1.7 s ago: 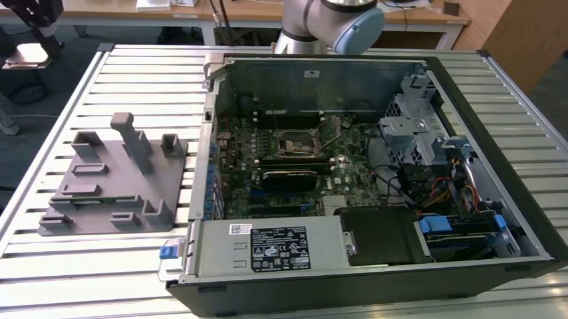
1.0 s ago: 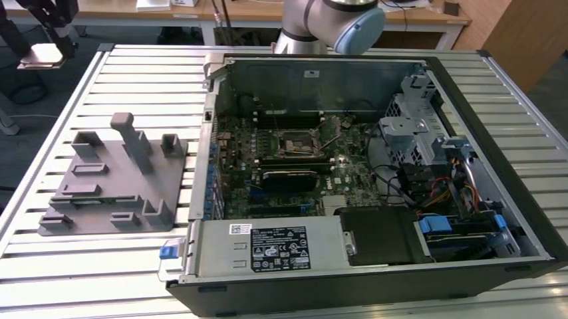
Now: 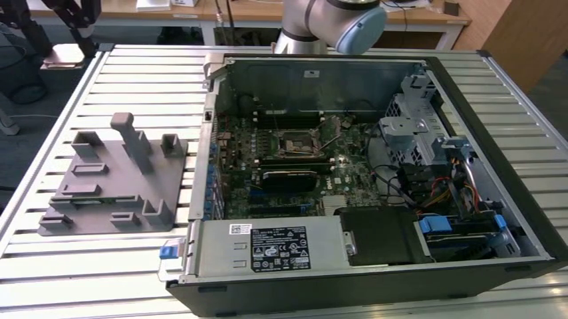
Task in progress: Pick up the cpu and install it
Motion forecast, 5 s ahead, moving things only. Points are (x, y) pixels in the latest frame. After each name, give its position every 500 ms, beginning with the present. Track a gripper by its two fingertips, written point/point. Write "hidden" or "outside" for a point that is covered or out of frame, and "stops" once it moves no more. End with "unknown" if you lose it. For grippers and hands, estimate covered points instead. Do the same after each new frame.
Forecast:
silver square CPU: (64, 56) (77, 56) (90, 56) (103, 56) (115, 56) (122, 56) (130, 56) (138, 56) (146, 56) (154, 56) (163, 56)
gripper: (99, 71)/(64, 72) (111, 71)/(76, 72) (122, 71)/(87, 71) (134, 70)/(99, 71) (144, 70)/(110, 71) (152, 70)/(118, 71) (157, 70)/(123, 71) (166, 70)/(132, 71) (173, 70)/(139, 71) (179, 70)/(146, 71) (188, 69)/(155, 70)

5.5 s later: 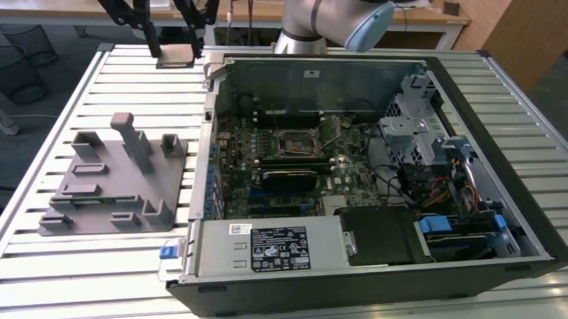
silver square CPU: (176, 56) (188, 56) (204, 56) (222, 54) (235, 52) (246, 49) (257, 48) (267, 48) (277, 48) (287, 48) (299, 48)
gripper: (198, 69)/(165, 70) (211, 68)/(178, 69) (226, 68)/(194, 69) (241, 67)/(209, 68) (253, 64)/(222, 65) (263, 60)/(232, 61) (275, 60)/(244, 60) (284, 59)/(253, 60) (292, 59)/(262, 60) (300, 59)/(270, 60) (314, 59)/(284, 60)

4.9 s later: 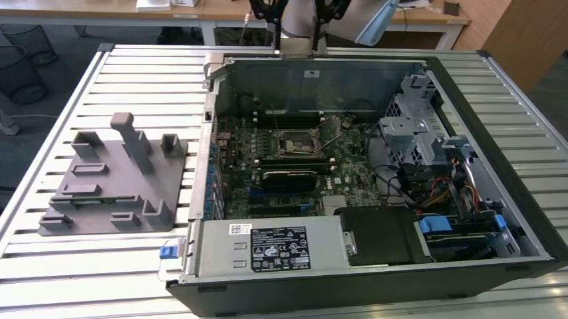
silver square CPU: (296, 48) (311, 48) (317, 48) (318, 49) (317, 49) (317, 50) (317, 51) (316, 52) (314, 54) stops
gripper: (311, 59)/(281, 60) (325, 59)/(295, 60) (329, 59)/(300, 60) (329, 59)/(300, 60) (329, 59)/(300, 60) (330, 60)/(300, 59) (330, 62)/(300, 60) (329, 64)/(299, 60) (328, 66)/(299, 61) stops

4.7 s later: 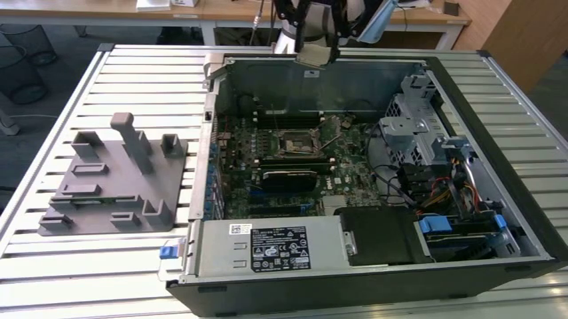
silver square CPU: (313, 56) (313, 57) (312, 58) (312, 60) (311, 61) (311, 62) (311, 64) (310, 66) (309, 68) (309, 70) (308, 73)
gripper: (328, 69)/(300, 62) (328, 71)/(301, 63) (327, 73)/(301, 63) (327, 75)/(302, 64) (326, 76)/(303, 64) (325, 79)/(304, 65) (324, 81)/(305, 67) (323, 84)/(305, 69) (322, 87)/(306, 71) stops

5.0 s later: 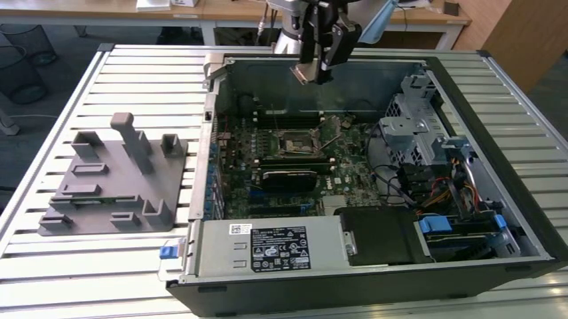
silver square CPU: (308, 73) (308, 76) (307, 79) (307, 82) (307, 84) (307, 86) (307, 88) (306, 89) (305, 91) (305, 93) (304, 96)
gripper: (319, 90)/(306, 74) (317, 96)/(307, 79) (316, 100)/(307, 83) (314, 101)/(306, 84) (313, 103)/(306, 86) (312, 105)/(307, 88) (311, 106)/(307, 89) (311, 107)/(307, 90) (311, 109)/(307, 92) (310, 112)/(307, 95) (310, 114)/(306, 97)

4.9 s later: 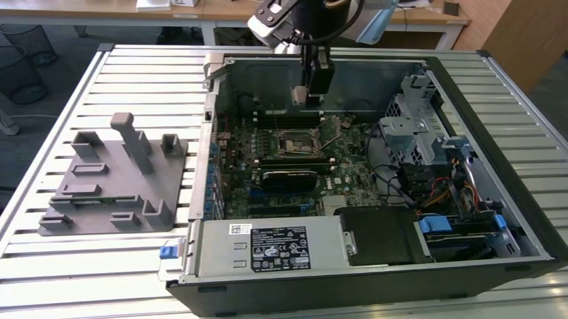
silver square CPU: (304, 95) (304, 98) (303, 102) (302, 105) (302, 109) (301, 112) (301, 114) (301, 117) (300, 119) stops
gripper: (310, 113)/(306, 96) (309, 117)/(306, 100) (309, 120)/(305, 103) (308, 122)/(304, 106) (308, 126)/(304, 109) (307, 129)/(303, 112) (307, 130)/(303, 114) (306, 132)/(302, 115) (305, 134)/(301, 118) (305, 136)/(301, 120) (304, 138)/(301, 122)

